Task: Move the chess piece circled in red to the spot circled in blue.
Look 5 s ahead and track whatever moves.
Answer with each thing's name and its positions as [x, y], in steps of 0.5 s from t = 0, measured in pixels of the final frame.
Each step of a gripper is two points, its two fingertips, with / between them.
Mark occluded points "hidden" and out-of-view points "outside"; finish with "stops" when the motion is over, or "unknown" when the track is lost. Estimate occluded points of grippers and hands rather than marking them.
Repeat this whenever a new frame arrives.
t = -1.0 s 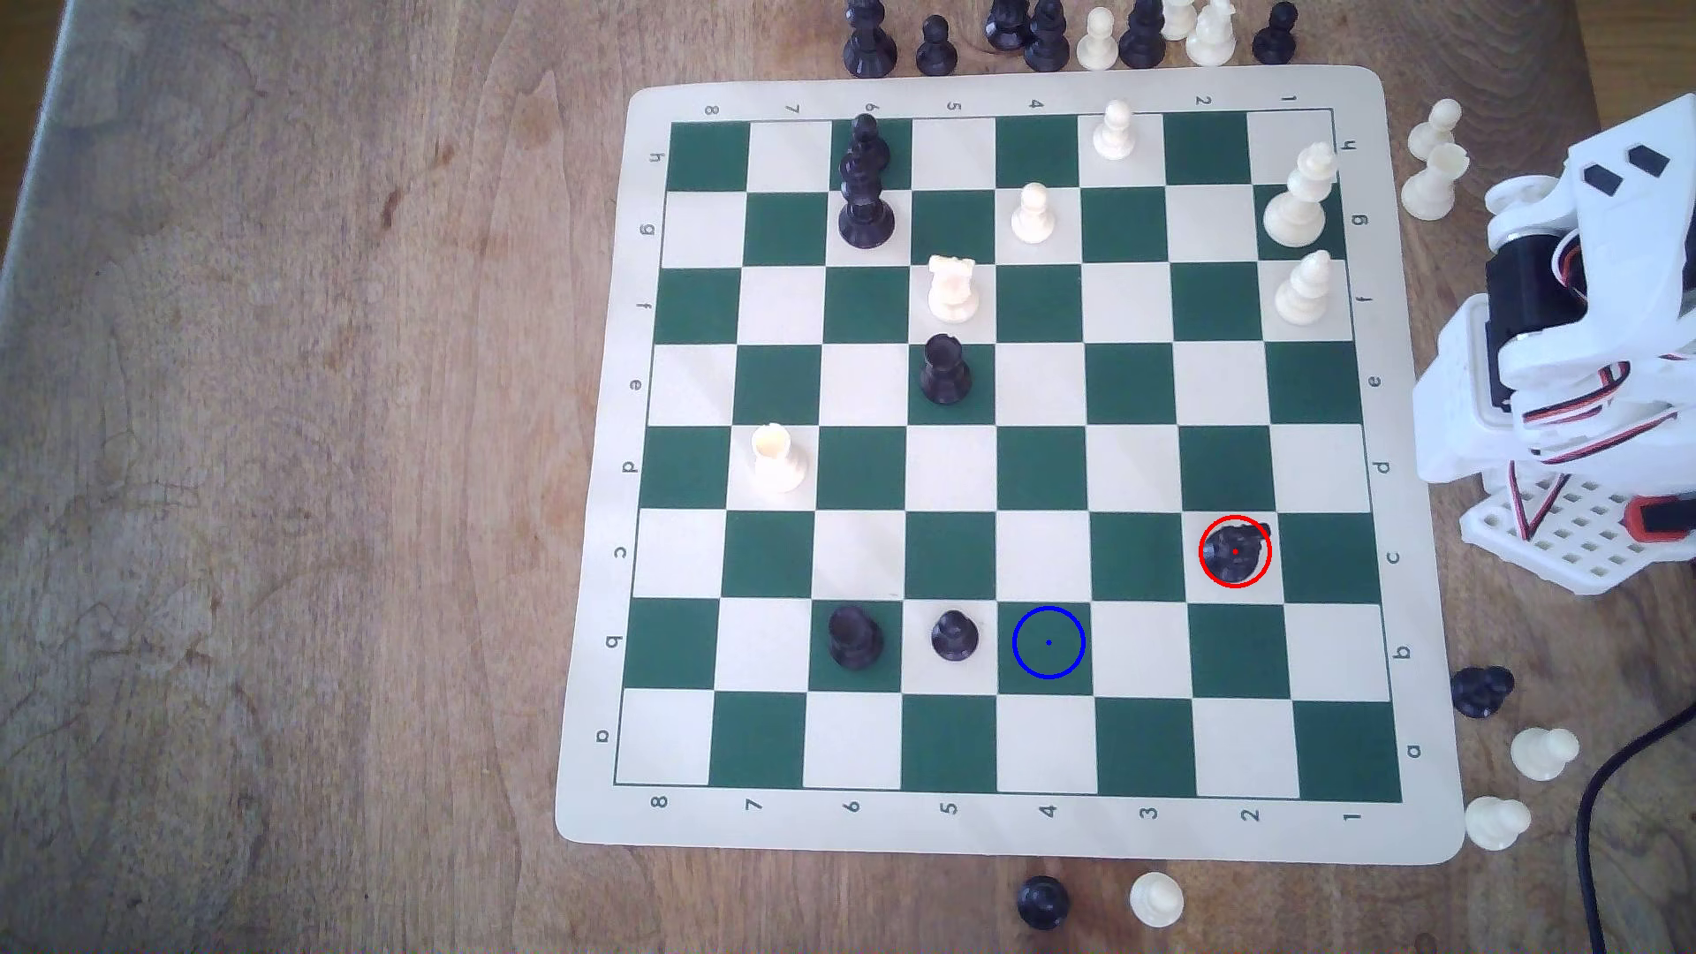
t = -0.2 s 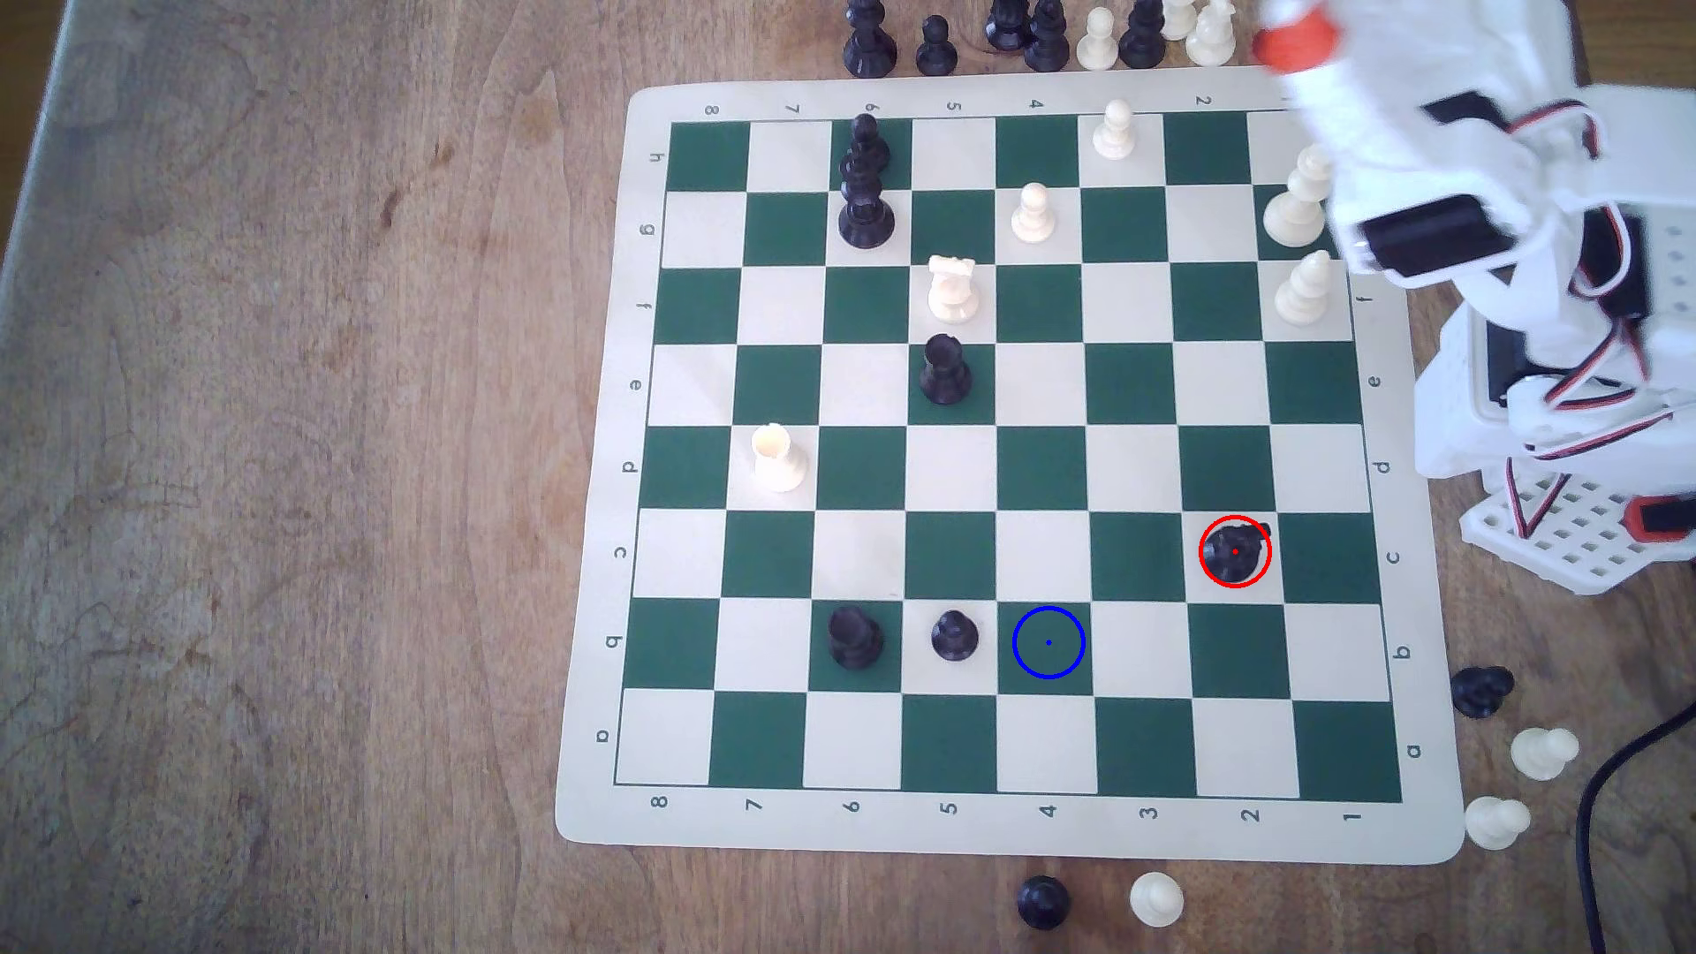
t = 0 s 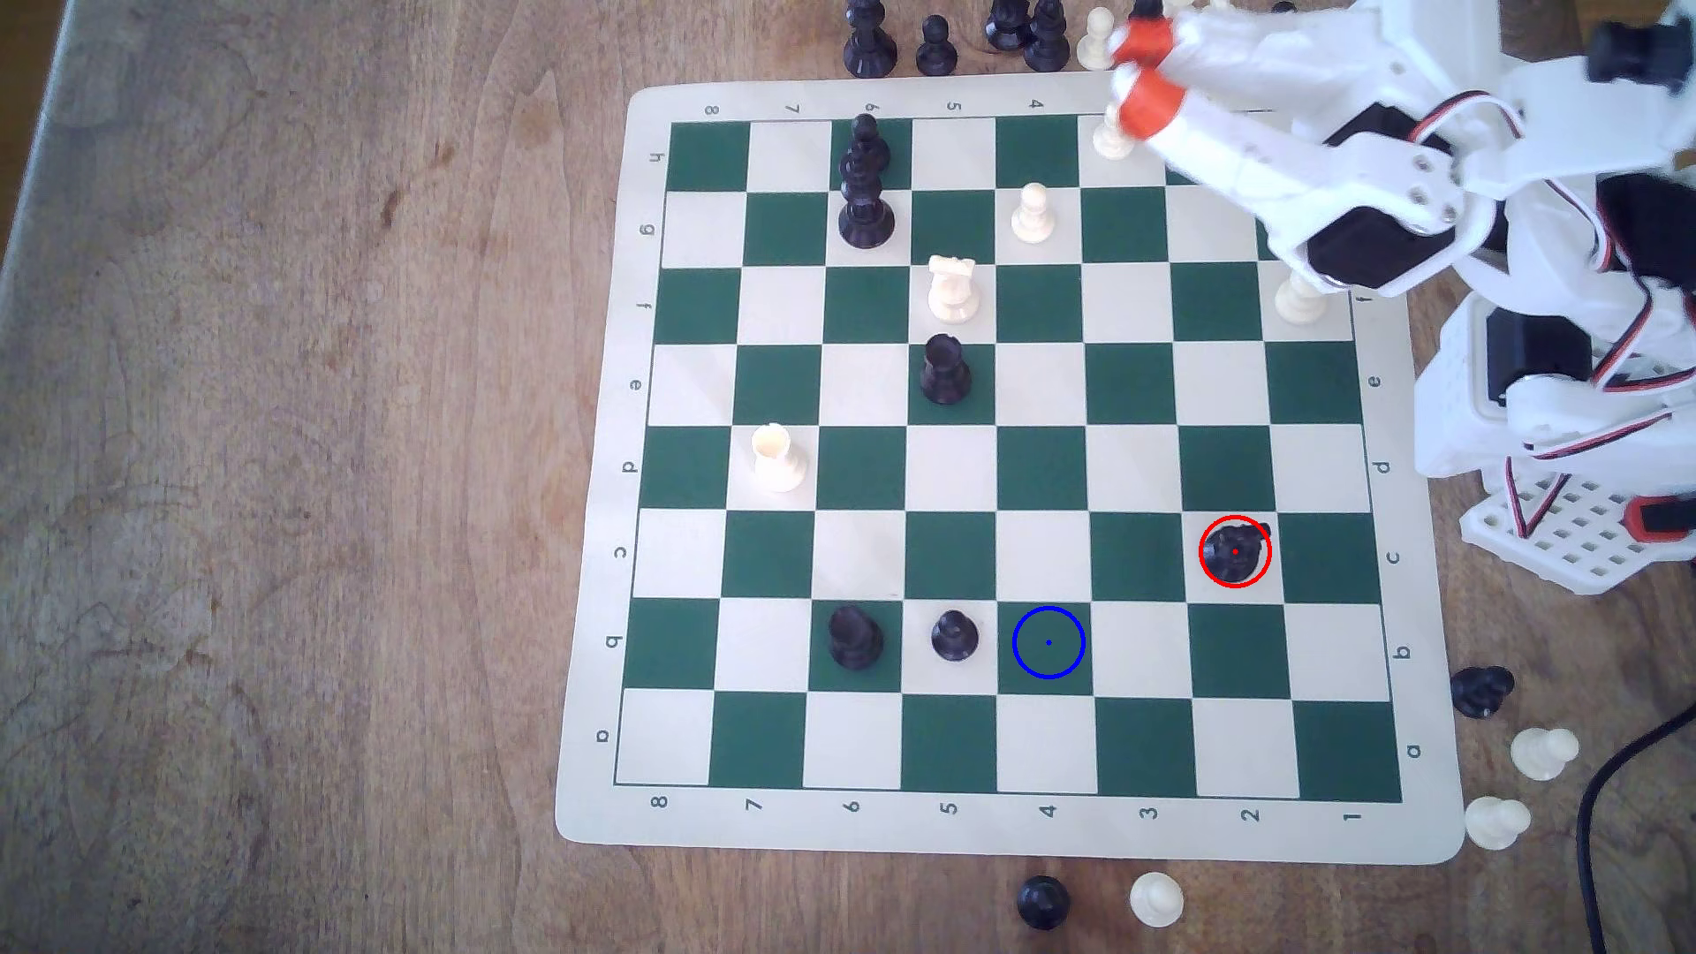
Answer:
gripper: [1083, 118]/[1085, 106] [1133, 339]/[1133, 334] [1221, 454]/[1215, 410] [1238, 500]/[1229, 450] [1249, 547]/[1234, 494] [1233, 569]/[1220, 528] [1233, 578]/[1228, 563] [1262, 556]/[1259, 548] [1145, 632]/[1143, 624] [1034, 692]/[1032, 684] [1052, 692]/[1050, 684]

